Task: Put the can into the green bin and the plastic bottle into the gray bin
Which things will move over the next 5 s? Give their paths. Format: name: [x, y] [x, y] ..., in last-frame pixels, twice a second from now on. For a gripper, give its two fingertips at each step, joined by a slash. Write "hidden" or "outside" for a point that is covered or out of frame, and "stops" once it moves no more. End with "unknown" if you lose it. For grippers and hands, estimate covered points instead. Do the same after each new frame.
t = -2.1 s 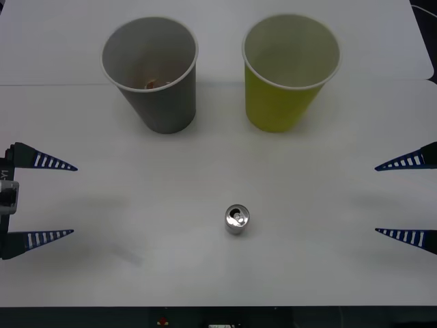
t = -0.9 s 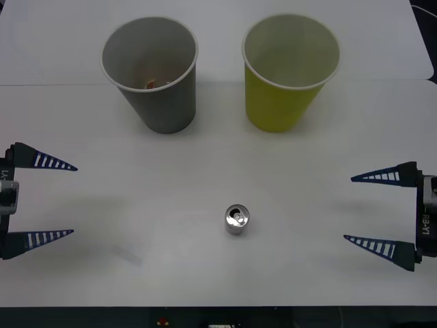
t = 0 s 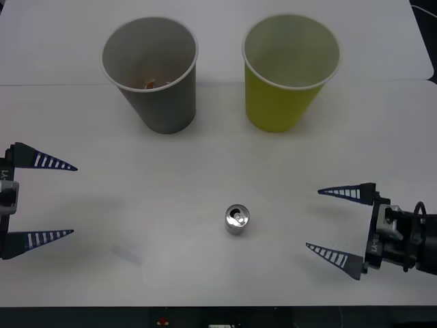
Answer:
dark soda can: [237, 219] [237, 219] [237, 219] [237, 219] [237, 219] [237, 219] [236, 216] [243, 211] [253, 209] [260, 198] [279, 176]
robot's right gripper: [309, 242]/[320, 194] [288, 245]/[301, 199] [268, 244]/[281, 201] [242, 245]/[256, 202] [224, 238]/[241, 198] [215, 232]/[232, 196] [223, 214]/[226, 208] [230, 208]/[231, 205] [238, 207]/[240, 204] [243, 197]/[244, 194] [254, 165]/[255, 162]

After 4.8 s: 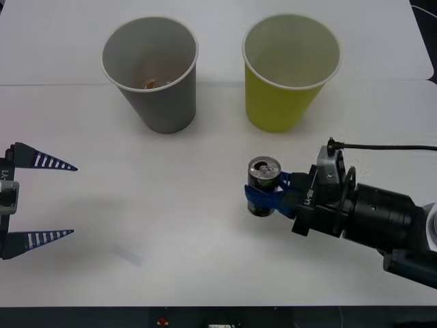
dark soda can: [263, 187] [303, 159] [342, 131] [352, 98] [344, 62] [330, 34] [305, 30] [283, 67] [274, 96] hidden hidden
robot's right gripper: [245, 180]/[247, 177] [282, 149]/[284, 146] [320, 120]/[322, 118] [331, 91]/[333, 89] [331, 54]/[333, 52] [308, 28]/[311, 26] [292, 20]/[297, 18] [280, 25]/[306, 9] [285, 23]/[316, 3] [310, 52]/[332, 19] [346, 97]/[354, 52]

